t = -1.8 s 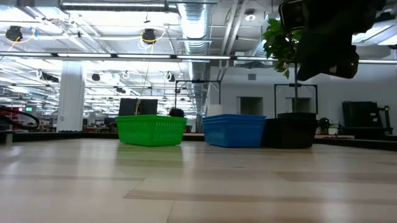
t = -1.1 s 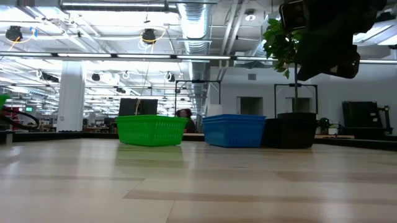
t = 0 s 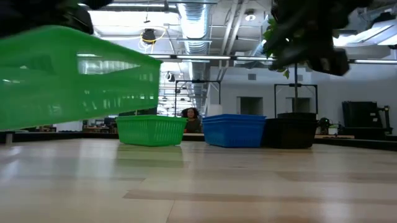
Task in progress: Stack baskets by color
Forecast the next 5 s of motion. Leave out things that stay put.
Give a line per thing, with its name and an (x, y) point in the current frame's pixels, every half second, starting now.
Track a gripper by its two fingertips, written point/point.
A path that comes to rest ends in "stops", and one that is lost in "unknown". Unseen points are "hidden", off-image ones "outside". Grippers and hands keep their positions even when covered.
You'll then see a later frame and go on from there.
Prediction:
green plastic basket: (73, 81) (151, 81) (160, 89) (165, 89) (169, 89) (179, 88) (189, 88) (194, 87) (177, 80) (165, 83) (158, 103)
robot's left gripper: (68, 92)/(68, 92) (137, 85)/(137, 85) (145, 90)/(145, 90) (149, 88)/(149, 88) (150, 87)/(150, 87) (152, 86)/(152, 86) (164, 77)/(164, 77) (148, 60)/(168, 35) (112, 11)/outside (102, 0)/outside (95, 2)/outside
robot's right gripper: (259, 72)/(268, 87) (222, 69)/(236, 90) (200, 77)/(216, 93) (200, 65)/(214, 81) (200, 70)/(217, 89) (197, 73)/(213, 89) (207, 94)/(209, 96) (208, 92)/(209, 93) (191, 70)/(191, 70) (168, 85)/(168, 85) (166, 97)/(167, 98)

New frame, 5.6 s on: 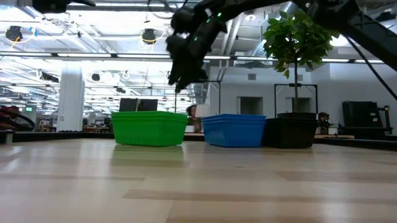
robot's left gripper: (95, 4)/outside outside outside outside outside (93, 11)/outside (95, 23)/outside (96, 33)/(76, 0) (98, 38)/(82, 10) (99, 43)/(86, 15) (96, 62)/(84, 40)
robot's right gripper: (166, 93)/(174, 99) outside/(214, 4) outside outside outside/(323, 8) (327, 7)/(312, 27) (318, 30)/(306, 47) (315, 49)/(305, 64) (315, 55)/(305, 70) (315, 64)/(306, 78) (315, 65)/(306, 79)

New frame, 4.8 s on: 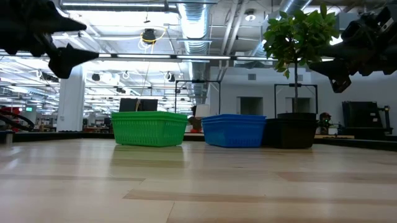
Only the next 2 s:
robot's left gripper: (99, 52)/(86, 26) (96, 63)/(84, 41) stops

